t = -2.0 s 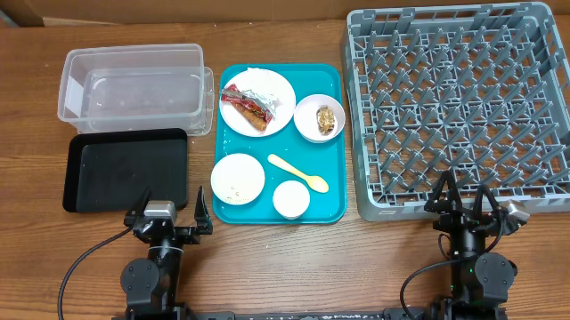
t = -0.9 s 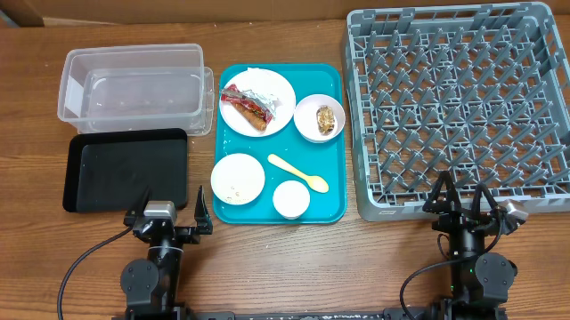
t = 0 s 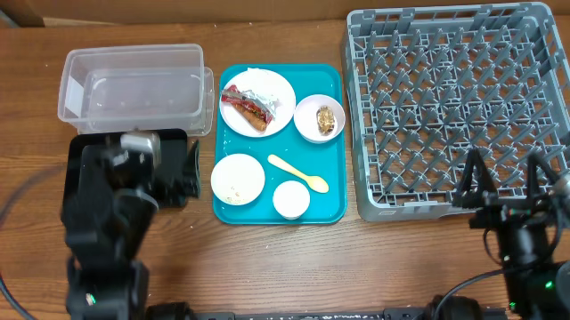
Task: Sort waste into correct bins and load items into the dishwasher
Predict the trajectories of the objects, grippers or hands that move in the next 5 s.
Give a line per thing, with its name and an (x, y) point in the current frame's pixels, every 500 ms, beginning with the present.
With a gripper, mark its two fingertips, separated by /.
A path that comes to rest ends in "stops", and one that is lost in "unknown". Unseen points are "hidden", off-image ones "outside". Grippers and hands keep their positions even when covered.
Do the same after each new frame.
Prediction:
crumpled white napkin: (261, 91) (261, 91) (261, 91) (261, 91) (264, 95) (269, 87) (235, 67) (198, 70) (176, 89) (167, 97) (167, 97)
red wrapper: (248, 102) (248, 102) (248, 102) (248, 102) (252, 104) (256, 102) (260, 94) (262, 91) stops
robot's left gripper: (140, 127)/(196, 137) (227, 64)/(273, 84) (253, 46)/(297, 42) (244, 94)/(282, 84) (257, 102)/(278, 97) (268, 102)/(268, 102) (250, 60)/(250, 60) (149, 70)/(166, 62) (168, 52)/(209, 41) (250, 77)/(289, 71) (255, 94)/(280, 88)
robot's right gripper: (473, 146)/(535, 149) (458, 106)/(513, 116) (447, 126)/(499, 138) (445, 137)/(496, 150) (444, 140)/(495, 153) (444, 141)/(495, 154) (444, 141)/(495, 154) (443, 142)/(494, 156) (443, 146)/(494, 159) (439, 150)/(490, 163) (439, 150)/(490, 163)

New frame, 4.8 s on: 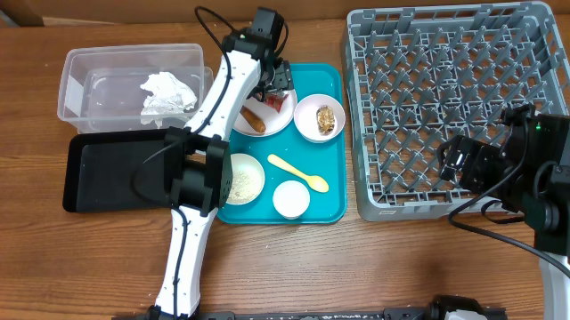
red wrapper: (262, 91) (269, 96) (210, 88) (158, 86) (141, 101) (141, 101) (141, 101) (141, 101) (141, 101) hidden (141, 101)
carrot: (248, 116) (248, 116) (248, 116) (248, 116) (248, 116) (248, 116) (251, 116) (243, 90) (227, 50) (161, 145) (142, 183)
robot's left gripper: (254, 91)/(284, 84) (262, 93)/(268, 92) (246, 62)/(246, 62) (135, 88)/(162, 77) (156, 50)/(198, 35) (245, 113)/(278, 98) (244, 122)/(263, 113) (252, 118)/(258, 117) (225, 41)/(232, 39) (156, 142)/(164, 139) (141, 185)/(146, 181)

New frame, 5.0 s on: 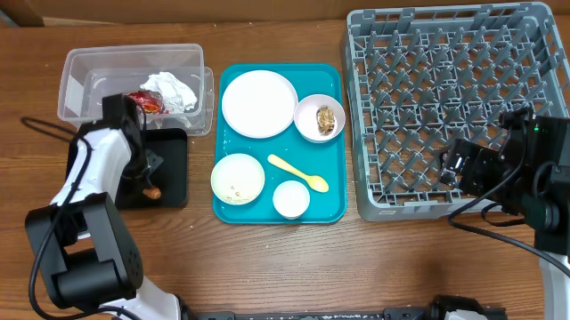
white bowl: (238, 179) (238, 179) (238, 179) (238, 179) (238, 179) (239, 174) (218, 162) (164, 149) (154, 146) stops
white rice: (239, 185) (239, 185) (239, 185) (239, 185) (239, 185) (239, 181) (216, 170) (157, 157) (149, 161) (154, 169) (158, 175)
robot's left gripper: (141, 185)/(146, 181) (146, 150)/(163, 136) (230, 129)/(253, 133) (254, 162)/(272, 165) (258, 180)/(275, 180) (263, 181)/(264, 181) (262, 146)/(262, 146) (182, 134)/(182, 134) (165, 145)/(165, 145) (149, 143)/(149, 143) (144, 136)/(144, 136)
robot's right gripper: (438, 155)/(489, 168) (438, 154)/(489, 168) (439, 150)/(489, 164) (433, 149)/(481, 163) stops

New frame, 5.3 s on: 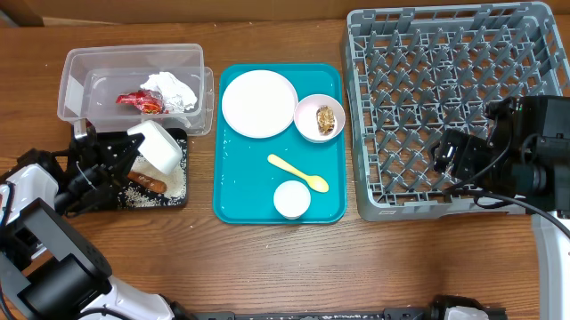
white bowl: (156, 147) (218, 133) (240, 159) (238, 173) stops
pink bowl: (319, 118) (319, 118) (319, 118) (319, 118) (319, 118) (319, 118) (319, 118) (319, 118) hidden (205, 93) (136, 137)
brown food scrap: (326, 119) (326, 119) (326, 119) (326, 119) (326, 119) hidden hidden hidden hidden hidden (132, 132)
robot's left gripper: (144, 136)/(144, 136) (200, 122)/(200, 121) (265, 163)/(265, 163) (258, 179)/(263, 180) (277, 109)/(304, 116) (324, 131)/(337, 151) (325, 135)/(332, 148) (326, 137)/(326, 137) (320, 109)/(320, 109) (233, 81)/(233, 81) (156, 136)/(156, 136)

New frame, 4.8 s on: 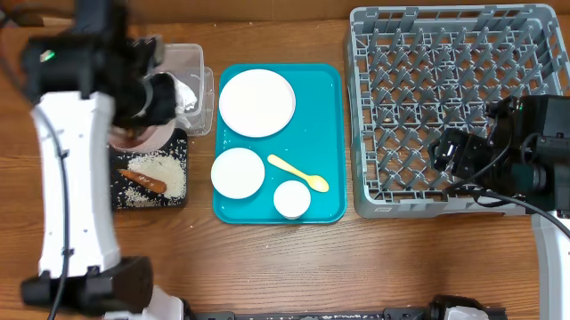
pink bowl: (141, 126) (126, 157) (127, 152) (127, 146) (138, 132) (245, 99) hidden hidden hidden (299, 140) (299, 140)
brown food scrap: (132, 132) hidden hidden hidden (103, 171) stops
robot's left gripper: (172, 115)/(173, 115) (131, 145)/(131, 145) (132, 141)/(132, 141) (108, 138)/(108, 138) (130, 126)/(130, 126) (266, 101)/(266, 101) (309, 148)/(309, 148) (312, 155)/(314, 157) (309, 141)/(316, 147) (275, 165)/(298, 177) (283, 194)/(284, 194)

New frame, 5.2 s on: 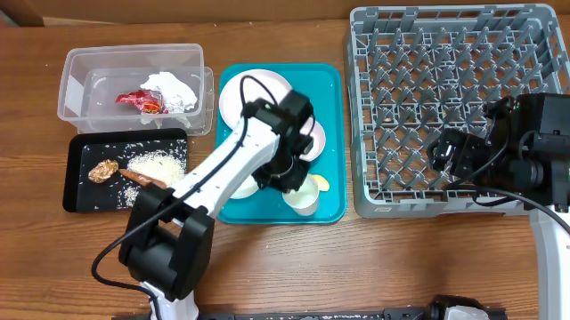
white cup: (301, 195) (307, 116) (321, 117) (323, 118) (349, 118) (398, 134) (400, 167) (401, 172) (402, 176) stops
robot's left gripper: (287, 191)/(287, 191) (294, 116)/(294, 116) (318, 116)/(318, 116) (320, 117)/(319, 116) (316, 114)/(315, 113) (290, 112)/(295, 112) (249, 119)/(260, 120) (199, 100)/(209, 99) (96, 93)/(113, 86) (28, 119)/(59, 96) (29, 126)/(73, 94)
robot's right gripper: (429, 150)/(476, 165) (396, 123)/(428, 124) (337, 127)/(352, 103) (321, 126)/(330, 111) (342, 117)/(352, 106) (407, 129)/(431, 137) (394, 167)/(423, 174) (384, 163)/(422, 172) (376, 127)/(417, 135) (315, 133)/(355, 134) (307, 139)/(332, 142)

